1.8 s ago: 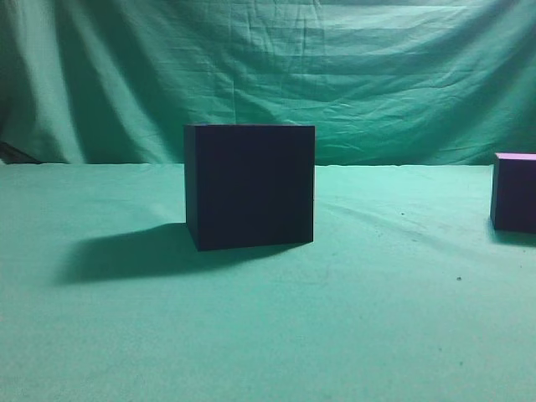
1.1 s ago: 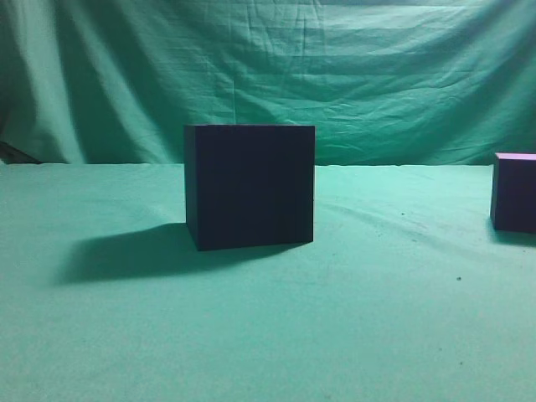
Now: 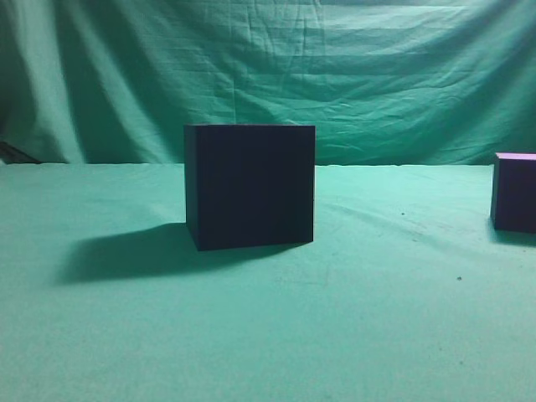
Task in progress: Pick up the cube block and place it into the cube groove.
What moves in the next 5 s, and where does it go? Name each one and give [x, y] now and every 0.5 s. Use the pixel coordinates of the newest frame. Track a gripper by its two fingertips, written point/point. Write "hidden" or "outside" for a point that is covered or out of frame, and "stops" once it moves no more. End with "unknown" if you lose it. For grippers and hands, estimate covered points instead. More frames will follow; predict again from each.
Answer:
small purple cube: [526, 193] [526, 193] [526, 193] [526, 193] [525, 180] [490, 142] [327, 72] [251, 71] [243, 86] [249, 89] [250, 89]
robot gripper: outside outside [524, 93]/[534, 93] [498, 140]/[534, 140] [483, 164]/[534, 164] [454, 131]/[508, 130] [280, 57]/[365, 52] [205, 58]/[294, 51] [198, 72]/[282, 67] [204, 75]/[289, 69] [205, 75]/[290, 70]

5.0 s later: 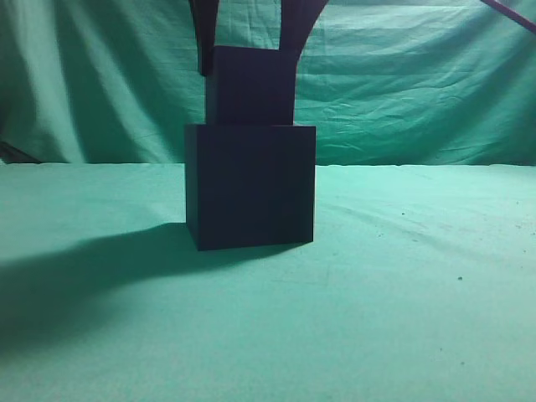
small purple cube: [250, 89] [250, 90] [250, 95] [251, 110] [253, 126] hidden hidden hidden hidden hidden hidden
robot gripper: [205, 75]/[290, 70] [205, 77]/[290, 71] [202, 84]/[288, 76] [201, 102]/[286, 90] [203, 120]/[286, 106] outside outside outside outside outside outside

